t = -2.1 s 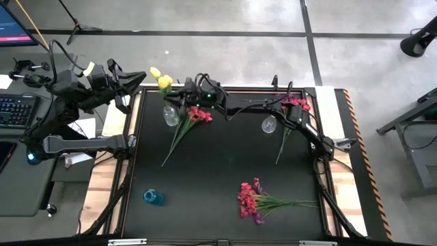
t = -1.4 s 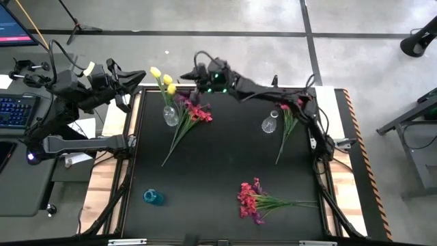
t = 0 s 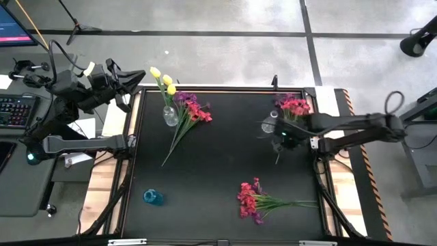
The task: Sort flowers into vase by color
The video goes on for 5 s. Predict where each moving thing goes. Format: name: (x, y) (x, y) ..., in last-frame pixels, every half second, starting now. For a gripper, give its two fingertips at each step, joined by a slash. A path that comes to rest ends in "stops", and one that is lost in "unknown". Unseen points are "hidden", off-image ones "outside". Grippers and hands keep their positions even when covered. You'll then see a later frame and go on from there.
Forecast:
red flower bunch: (292, 118) (292, 118) (290, 118) (290, 118) (290, 118) (290, 118) (294, 110) (301, 79) (292, 52) (292, 55) (287, 61)
left gripper: (146, 73)/(145, 70) (145, 72)/(144, 70) (145, 72)/(144, 70) (145, 72)/(144, 70) (145, 72)/(144, 70) (145, 72)/(144, 70) (145, 72)/(144, 70) (158, 75)/(157, 72) (193, 82)/(192, 76) (186, 76)/(185, 68) (180, 73)/(179, 65)
right gripper: (274, 141)/(274, 129) (281, 135)/(283, 123) (281, 134)/(283, 123) (281, 132)/(283, 124) (282, 131)/(283, 126) (282, 130)/(283, 127) (289, 122)/(289, 120) (292, 105)/(292, 103) (287, 81)/(288, 78) (283, 81)/(285, 78) (280, 85)/(282, 83)

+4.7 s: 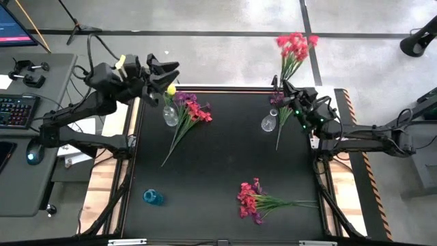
red flower bunch: (292, 59) (284, 63) (279, 75) (274, 89) (271, 94) stops
left gripper: (180, 72)/(179, 64) (180, 75)/(179, 66) (181, 75)/(180, 66) (181, 76)/(180, 66) (181, 76)/(180, 66) (182, 77)/(181, 67) (186, 81)/(184, 70) stops
right gripper: (281, 83)/(284, 81) (278, 87)/(281, 84) (278, 96)/(282, 91) (278, 106)/(283, 99) (282, 122)/(287, 110) (285, 150)/(288, 133) (279, 183)/(279, 162) (271, 190)/(271, 166) (269, 192)/(269, 169) (268, 195)/(269, 178) (267, 197)/(269, 188)

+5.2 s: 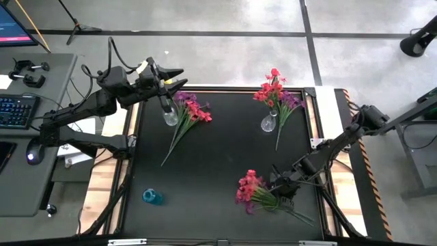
red flower bunch: (260, 193) (257, 173) (253, 127) (287, 90) (294, 83) (286, 80) (284, 79) (282, 78) (279, 78) (276, 77) (274, 77)
left gripper: (188, 80)/(184, 70) (188, 80)/(184, 70) (187, 78)/(183, 68) (183, 75)/(179, 65) (181, 73)/(177, 63) stops
right gripper: (267, 197)/(269, 192) (273, 184)/(275, 180) (261, 148)/(261, 144) (276, 110)/(278, 107) (284, 100)/(286, 97) (281, 98)/(283, 95) (278, 98)/(280, 95) (278, 97)/(280, 94) (279, 92)/(284, 87) (281, 88)/(288, 80) (286, 87)/(295, 78)

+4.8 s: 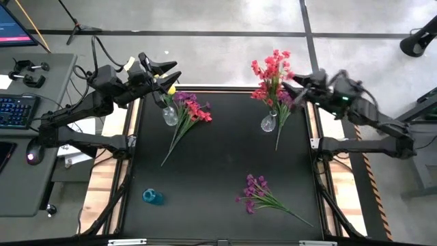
left gripper: (182, 72)/(177, 62) (181, 72)/(177, 62) (181, 72)/(176, 62) (180, 72)/(176, 62) (180, 71)/(175, 61) (180, 71)/(176, 62) (180, 72)/(176, 62) (181, 72)/(177, 63) (181, 74)/(177, 64) (201, 90)/(198, 83) (234, 116)/(233, 112)
right gripper: (282, 85)/(291, 76) (292, 90)/(300, 82) (301, 95)/(309, 88) (295, 106)/(302, 99) (272, 117)/(279, 109) (272, 114)/(276, 107) (272, 113)/(274, 108) (271, 112)/(273, 109) (273, 113)/(278, 107) (278, 114)/(283, 106) (282, 115)/(288, 107)

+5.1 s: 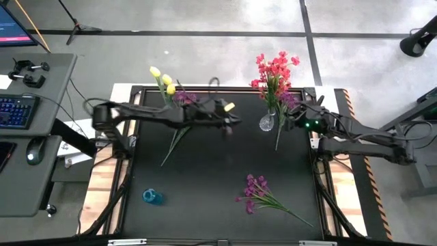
red flower bunch: (277, 77) (277, 77) (277, 77) (277, 77) (277, 78) (278, 80) (280, 81) (280, 82) (279, 84) stops
left gripper: (241, 122)/(240, 118) (253, 118)/(252, 115) (253, 112)/(252, 110) (252, 110)/(251, 107) stops
right gripper: (283, 115)/(289, 107) (281, 112)/(285, 106) (276, 113)/(281, 106) (275, 110)/(280, 102) (274, 106)/(279, 97) stops

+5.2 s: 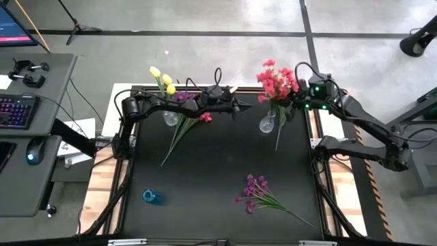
red flower bunch: (189, 126) (189, 126) (189, 126) (189, 126) (189, 126) (189, 126) (189, 126) (192, 128) (196, 133) (193, 135) (190, 137)
left gripper: (252, 107)/(251, 105) (250, 102)/(249, 99) (229, 114)/(228, 106) (210, 125)/(208, 114) (198, 132)/(192, 122) (196, 130)/(187, 120) (193, 129)/(186, 121) (193, 131)/(188, 125) (193, 133)/(190, 131) (191, 137)/(188, 135) (190, 139)/(186, 137)
right gripper: (274, 103)/(277, 98) (280, 105)/(289, 92) (295, 88)/(306, 75) (307, 75)/(320, 61) stops

